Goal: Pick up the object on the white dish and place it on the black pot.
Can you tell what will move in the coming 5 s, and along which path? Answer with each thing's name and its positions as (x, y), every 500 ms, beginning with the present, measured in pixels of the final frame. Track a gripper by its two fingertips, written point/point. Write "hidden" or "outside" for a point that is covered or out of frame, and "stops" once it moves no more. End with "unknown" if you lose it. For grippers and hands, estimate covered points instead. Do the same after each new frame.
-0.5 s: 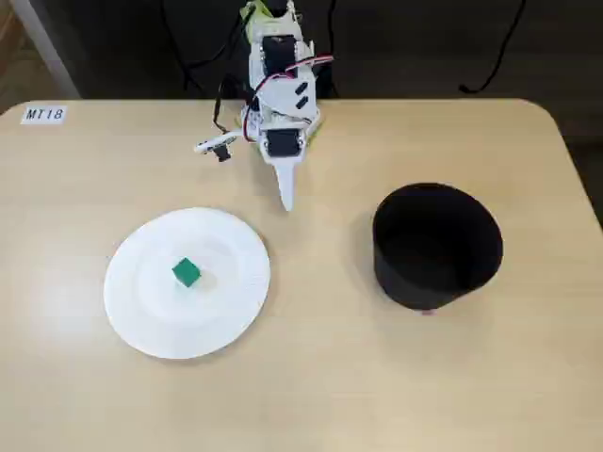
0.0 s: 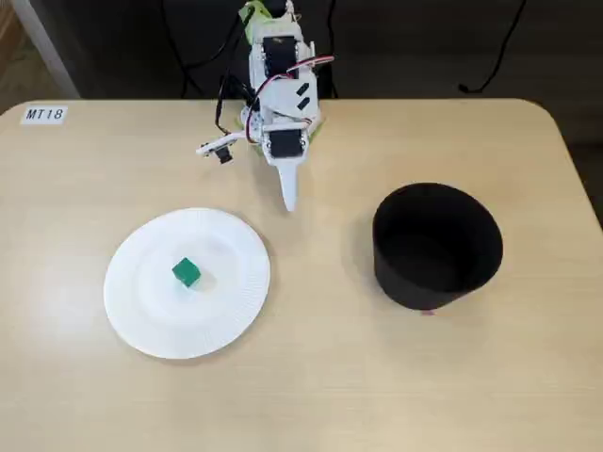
white robot gripper: (290, 211)/(289, 206) (290, 203)/(289, 199) (290, 196)/(289, 191) (295, 204)/(294, 199) (301, 216)/(300, 210) (301, 232)/(300, 225) (288, 283)/(285, 239) (247, 285)/(257, 245) (205, 286)/(229, 251) (164, 287)/(201, 257) (164, 291)/(200, 263)

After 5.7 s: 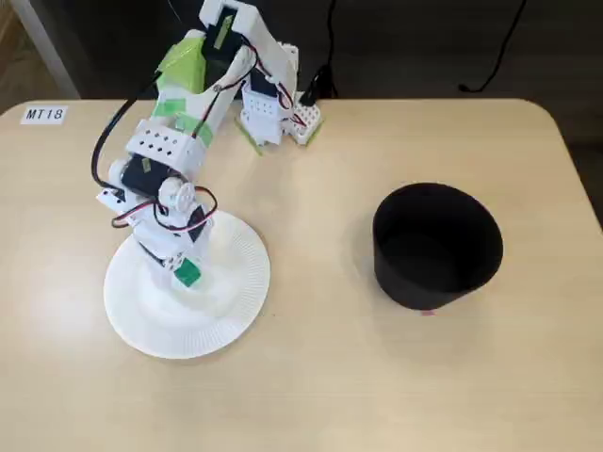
small green cube: (187, 272) (188, 273) (199, 264) (276, 244) (393, 220) (438, 229) hidden (425, 239) stops
white robot gripper: (168, 291)/(199, 266) (180, 282)/(198, 268) (189, 274)/(209, 260) (272, 256)/(280, 240) (401, 233)/(388, 217) (449, 241)/(429, 226) (461, 262)/(428, 239) (444, 242)/(424, 228) (361, 165)/(356, 163) (287, 106)/(286, 104) (267, 170)/(268, 166)

